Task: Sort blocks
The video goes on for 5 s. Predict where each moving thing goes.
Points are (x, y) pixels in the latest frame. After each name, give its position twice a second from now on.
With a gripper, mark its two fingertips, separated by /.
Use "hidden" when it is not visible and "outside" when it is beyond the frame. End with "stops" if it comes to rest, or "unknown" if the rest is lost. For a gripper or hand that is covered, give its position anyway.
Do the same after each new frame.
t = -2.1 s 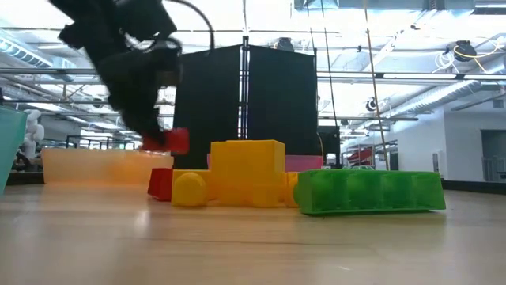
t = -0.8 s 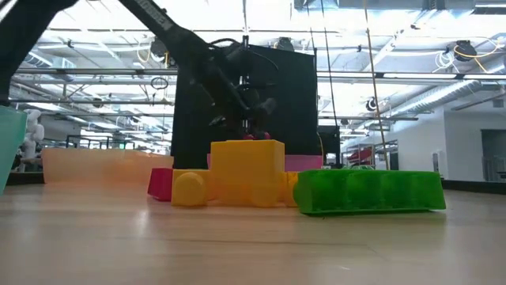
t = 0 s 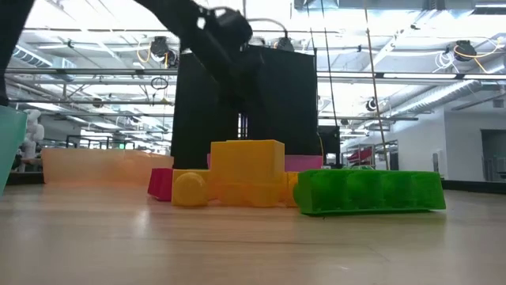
small orange block: hidden hidden hidden hidden hidden hidden hidden (222, 161) (210, 124) (150, 105) hidden
robot's left gripper: (257, 116)/(264, 107) (219, 141)/(210, 135) (225, 154)/(215, 151) (223, 171)/(213, 172) (222, 176)/(211, 179) (226, 174)/(215, 176) (223, 175)/(217, 175) (222, 166)/(218, 167) (208, 111)/(212, 110) (128, 114)/(135, 115) (97, 148)/(107, 150)

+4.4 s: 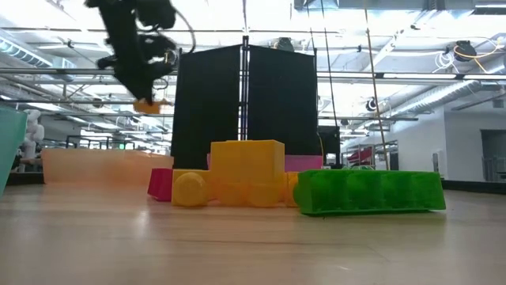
green block: hidden hidden hidden hidden hidden hidden hidden hidden hidden (183, 114) (58, 2)
robot's left gripper: (140, 105)/(147, 107) (103, 141)/(113, 143) (90, 152)/(110, 154) (163, 103)/(177, 92) (175, 120)/(188, 106) (160, 156)/(184, 145) (172, 166)/(199, 154) (171, 193)/(199, 188) (175, 194)/(191, 191) (177, 120)/(188, 109) outside

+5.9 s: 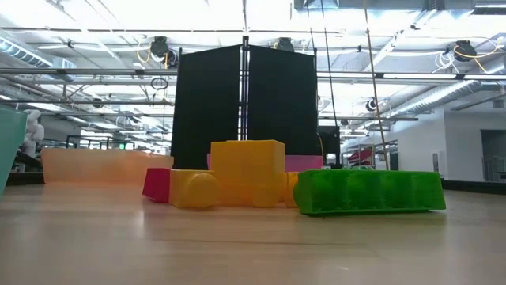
large red block: (164, 185) (164, 185) (164, 185) (164, 185) (164, 185) (164, 185) (164, 185) (165, 185) (166, 184) (168, 179) (196, 121)
robot's left gripper: outside outside outside (171, 51)/(146, 38) (193, 105)/(149, 96) (194, 147)/(146, 141) (191, 172)/(144, 171) (194, 190)/(148, 195) (189, 204)/(155, 206) (193, 189)/(174, 188) (208, 122)/(199, 119)
robot's right gripper: outside outside outside outside outside outside/(345, 1) outside/(346, 3) outside/(345, 8) (336, 2)/(343, 12) stops

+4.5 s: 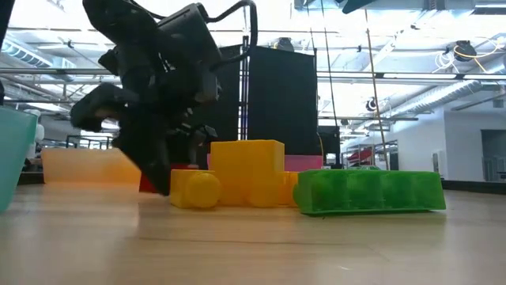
large red block: (168, 179) (196, 121) (225, 86) (246, 94) (267, 122) hidden hidden hidden hidden hidden hidden
robot's left gripper: (193, 189)/(174, 188) (208, 122)/(199, 119) (239, 91)/(244, 87) (253, 97)/(262, 94) (266, 128)/(276, 126) (259, 144)/(269, 142) (254, 163)/(264, 161) (249, 171)/(263, 170) (255, 148)/(269, 145) (295, 98)/(297, 92) (340, 116)/(339, 111)

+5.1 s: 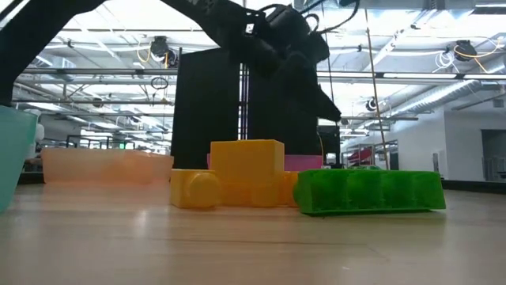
long green block: (370, 192) (370, 192) (375, 192) (380, 192) stops
robot's left gripper: (344, 116)/(342, 111) (295, 74)/(288, 58) (265, 17)/outside (258, 9)/outside (258, 10)/outside outside outside outside outside outside outside
robot's right gripper: outside/(340, 4) (377, 51)/(382, 60) (345, 133)/(370, 142) (348, 189)/(375, 191) (356, 190)/(373, 192) (319, 53)/(330, 63) outside outside outside outside outside

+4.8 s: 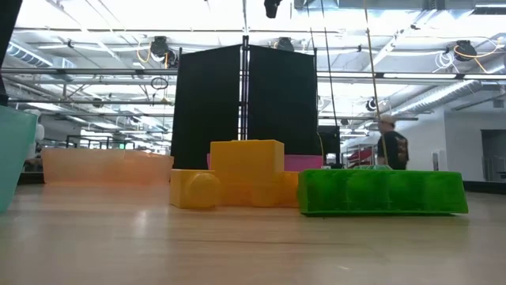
green block: hidden hidden (245, 4) (157, 2) hidden hidden hidden hidden hidden hidden hidden
long green block: (382, 192) (382, 192) (382, 192) (382, 192) (382, 192) (382, 192) (382, 192) (385, 193) (379, 174) (357, 125) (319, 62)
robot's left gripper: outside outside (250, 23)/(250, 7) (120, 6)/outside outside outside outside outside outside outside outside
robot's right gripper: outside outside outside outside outside outside/(319, 4) (378, 70)/(340, 98) (424, 168)/(366, 173) (406, 227)/(374, 216) (414, 206)/(396, 204) outside/(282, 1)

